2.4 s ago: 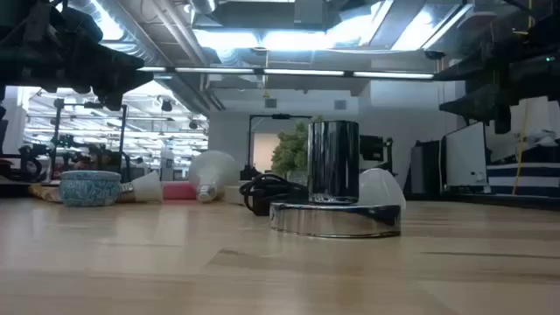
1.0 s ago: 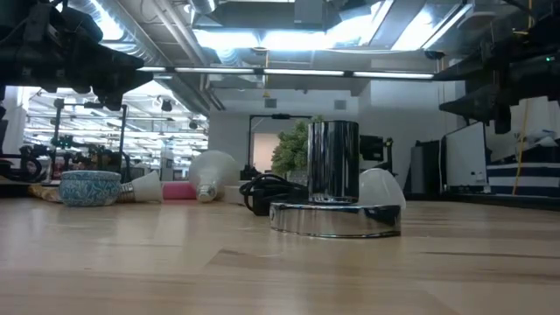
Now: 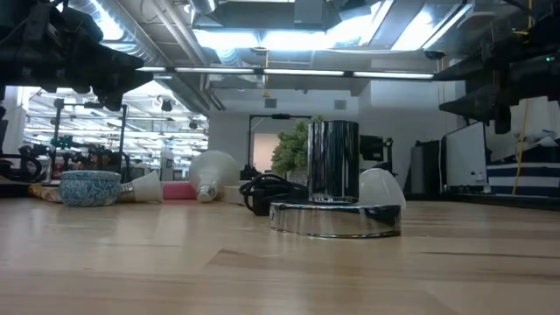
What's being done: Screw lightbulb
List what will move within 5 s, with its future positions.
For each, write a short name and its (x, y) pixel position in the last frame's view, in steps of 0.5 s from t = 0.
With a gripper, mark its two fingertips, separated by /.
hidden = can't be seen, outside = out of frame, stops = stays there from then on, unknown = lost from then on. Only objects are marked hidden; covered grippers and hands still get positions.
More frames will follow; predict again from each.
small potted green plant: (310, 159) (310, 159) (310, 159) (310, 159) (310, 159) (310, 159) (311, 159) (322, 158) (361, 157) (365, 165) (368, 168)
robot's left gripper: (152, 78)/(143, 66) (152, 80)/(146, 61) (156, 60)/(152, 41) (157, 62)/(154, 45) (158, 69)/(155, 52) (156, 92)/(156, 75) stops
robot's right gripper: (433, 81)/(438, 108) (433, 81)/(438, 109) (433, 67)/(435, 98) (413, 58)/(412, 91) (334, 60)/(342, 70) (300, 108)/(313, 109) (313, 145)/(324, 143) (320, 135)/(321, 134) (352, 135)/(353, 134) (361, 152)/(362, 151) (358, 156)/(360, 155)

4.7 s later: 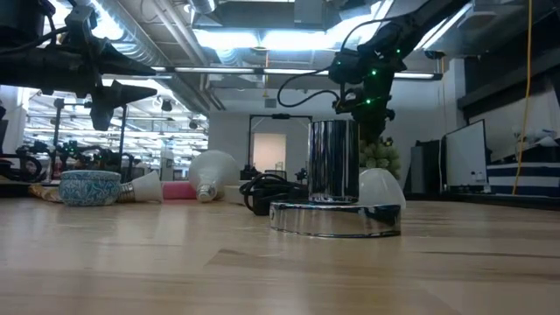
small white bulb dome: (381, 192) (381, 192) (381, 192) (381, 192) (381, 192) (381, 192) (381, 192) (379, 192) (376, 192) (382, 188) (346, 160)
robot's right gripper: (359, 154)/(361, 153) (357, 157)/(361, 155) (357, 155)/(367, 150) (344, 121)/(355, 121) (377, 67)/(380, 87) (434, 81)/(414, 89) (405, 166)/(395, 152) (387, 190)/(383, 174) (376, 197)/(375, 190) (371, 189)/(371, 188) (339, 161)/(339, 160)

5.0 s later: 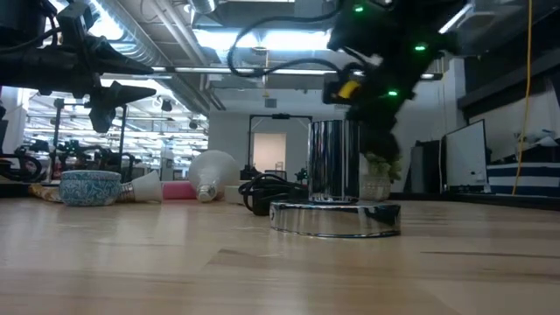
small white bulb dome: (346, 160) (304, 140) (307, 166) (308, 183) (305, 184) (302, 186) stops
robot's left gripper: (155, 93)/(153, 75) (155, 93)/(153, 75) (155, 93)/(153, 75) (155, 93)/(153, 75) (155, 93)/(153, 75) (155, 96)/(154, 78) (160, 125)/(163, 108) (179, 138)/(187, 122) (199, 159)/(211, 146) (199, 181)/(214, 171) (197, 181)/(212, 173)
robot's right gripper: (339, 161)/(339, 160) (299, 138)/(299, 138) (308, 172)/(308, 172) (305, 180)/(309, 179) (300, 175)/(307, 174) (288, 149)/(293, 156) (276, 103)/(275, 119) (258, 119)/(267, 133) (255, 113)/(264, 128) (255, 113)/(263, 130) (255, 121)/(265, 136)

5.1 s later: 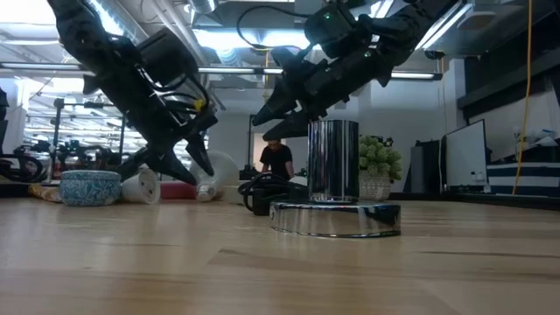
large white lightbulb: (213, 175) (211, 175) (219, 175) (228, 172) (243, 152) (268, 95) (283, 39) (297, 6) (308, 2) (315, 2) (310, 5)
robot's left gripper: (197, 182)/(211, 174) (194, 185)/(208, 178) (193, 199)/(206, 193) (216, 186)/(228, 177) (231, 169)/(242, 158) (264, 113)/(270, 96) (276, 61)/(277, 40) (285, 29)/(286, 7) (310, 26)/(312, 5) (310, 29)/(313, 7) (310, 31)/(313, 9)
robot's right gripper: (255, 122)/(265, 136) (263, 134)/(273, 147) (263, 133)/(273, 147) (262, 125)/(270, 138) (277, 65)/(281, 80) (334, 10)/(334, 25) (355, 21)/(350, 39) (332, 27)/(328, 49) (322, 14)/(314, 39) outside/(321, 18) (324, 1)/(317, 26)

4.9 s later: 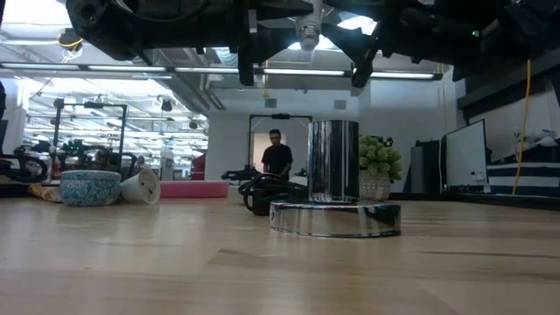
large white lightbulb: (311, 5) (306, 5) (303, 6) (303, 8) (302, 12) (302, 13) (294, 4) (297, 1) stops
chrome lamp base: (334, 182) (334, 182) (334, 182) (334, 182) (334, 182) (334, 182) (334, 182) (332, 182) (323, 181) stops
robot's left gripper: (310, 31)/(313, 9) (310, 30)/(313, 9) (310, 35)/(313, 13) (311, 34)/(313, 9) (314, 50)/(317, 22) (315, 57)/(317, 29) (307, 37)/outside (299, 19)/outside (298, 15)/outside (298, 14)/outside (302, 22)/outside
robot's right gripper: (325, 0)/(317, 26) (315, 1)/(309, 27) (308, 6)/(303, 32) outside/(312, 28) (344, 25)/(332, 55) (365, 86)/(354, 109) (399, 109)/(385, 128) (362, 109)/(350, 130) (347, 84)/(332, 106) (338, 110)/(328, 126) (305, 123)/(307, 134)

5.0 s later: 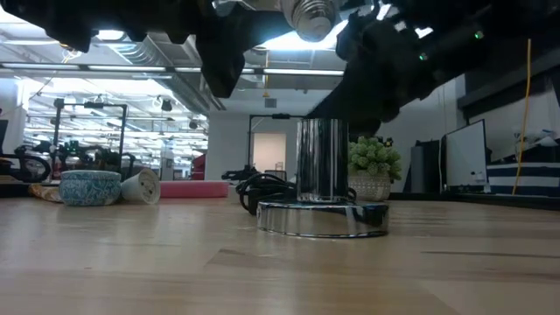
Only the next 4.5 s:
large white lightbulb: (300, 2) hidden hidden hidden hidden (289, 46) (292, 86) (292, 94) (291, 97) (294, 90)
chrome lamp base: (323, 181) (323, 181) (310, 181) (295, 181) stops
bundled black power cord: (278, 194) (278, 194) (278, 192) (299, 187) stops
robot's left gripper: (302, 22)/outside outside outside outside outside (287, 87)/(294, 74) (287, 123)/(296, 114) (287, 124)/(296, 117) (285, 128)/(294, 121) (290, 118)/(299, 110)
robot's right gripper: (305, 123)/(307, 134) (354, 59)/(334, 87) (312, 122)/(308, 137) (289, 141)/(294, 149) (310, 93)/(310, 104) (324, 89)/(326, 92) (318, 95)/(321, 98) (318, 85)/(321, 86) (313, 61)/(318, 63) (310, 50)/(314, 54)

